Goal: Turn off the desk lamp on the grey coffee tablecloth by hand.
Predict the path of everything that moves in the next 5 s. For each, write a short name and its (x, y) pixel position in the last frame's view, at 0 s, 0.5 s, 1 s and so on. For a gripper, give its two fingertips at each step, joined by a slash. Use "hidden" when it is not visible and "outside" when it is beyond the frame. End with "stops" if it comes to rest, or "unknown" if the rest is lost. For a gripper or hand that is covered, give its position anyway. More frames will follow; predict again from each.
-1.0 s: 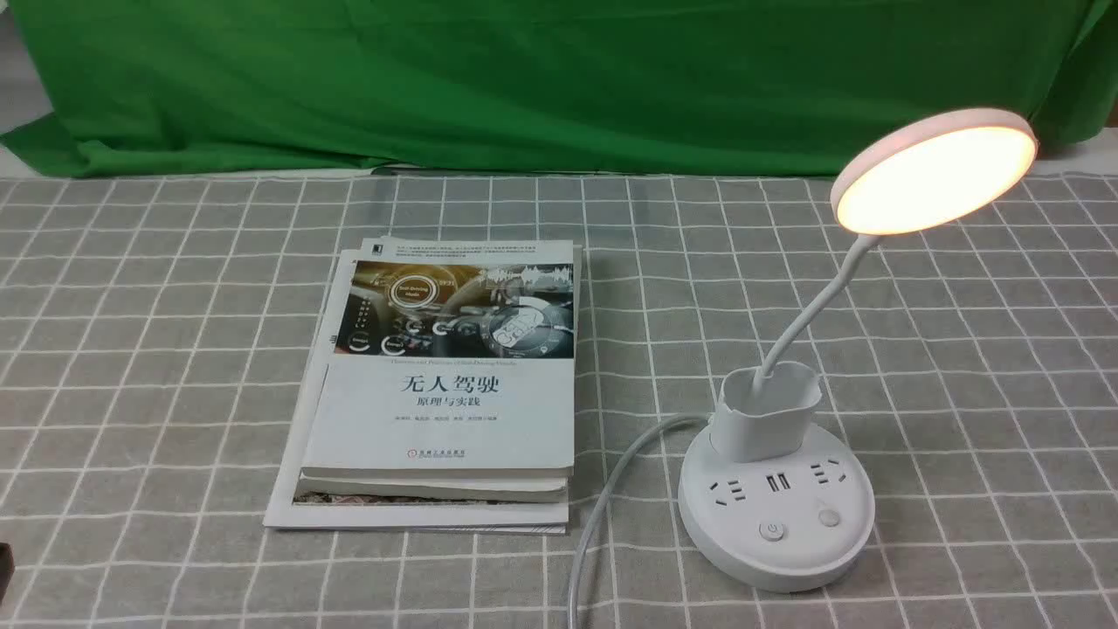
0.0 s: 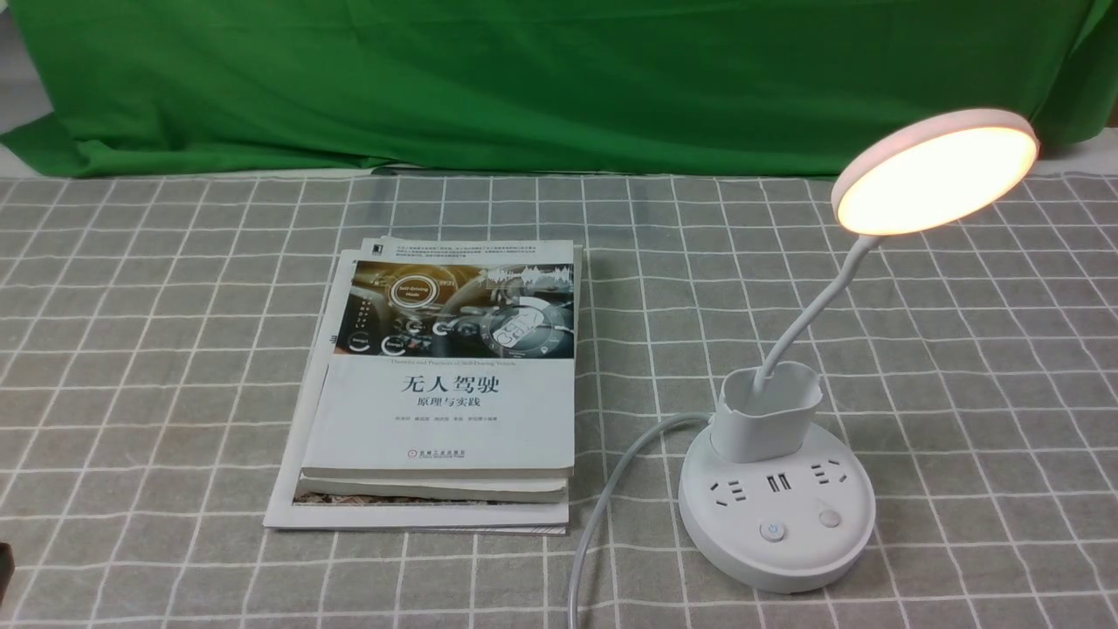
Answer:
robot's right gripper: outside outside outside (896, 485)/(904, 485) (839, 482)/(846, 479) (835, 509)/(842, 506) (836, 478)/(844, 476) (827, 505)/(836, 503) (827, 498)/(838, 496) (838, 501)/(850, 498) (879, 429)/(890, 426)

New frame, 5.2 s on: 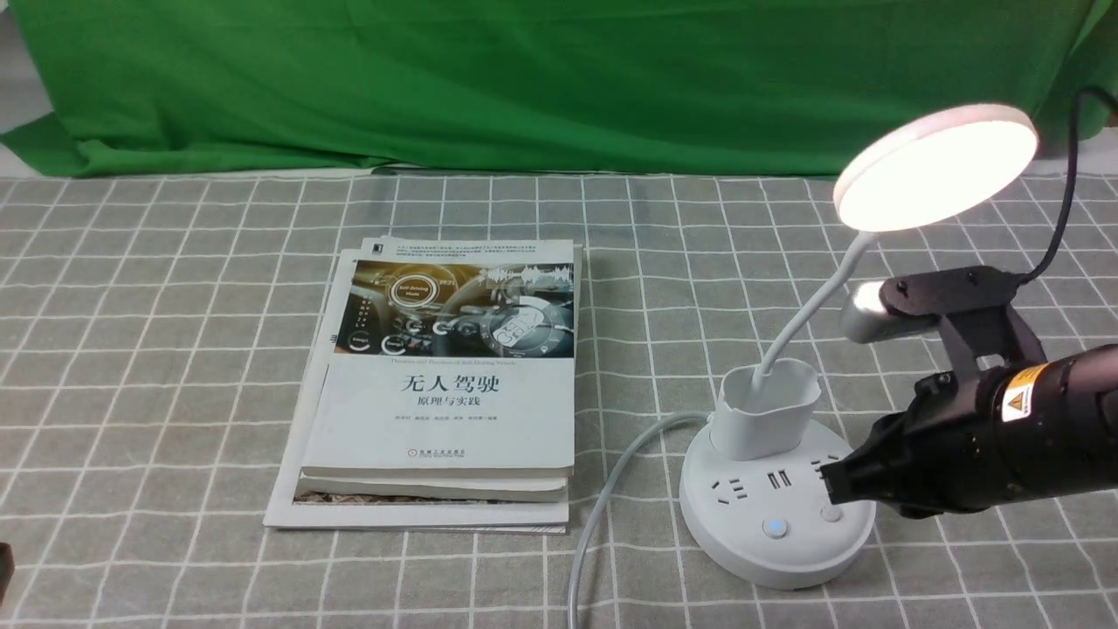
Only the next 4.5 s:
robot's right gripper: (852, 473)/(857, 472) (824, 510)/(828, 508) (926, 525)/(930, 523) outside outside outside outside stops

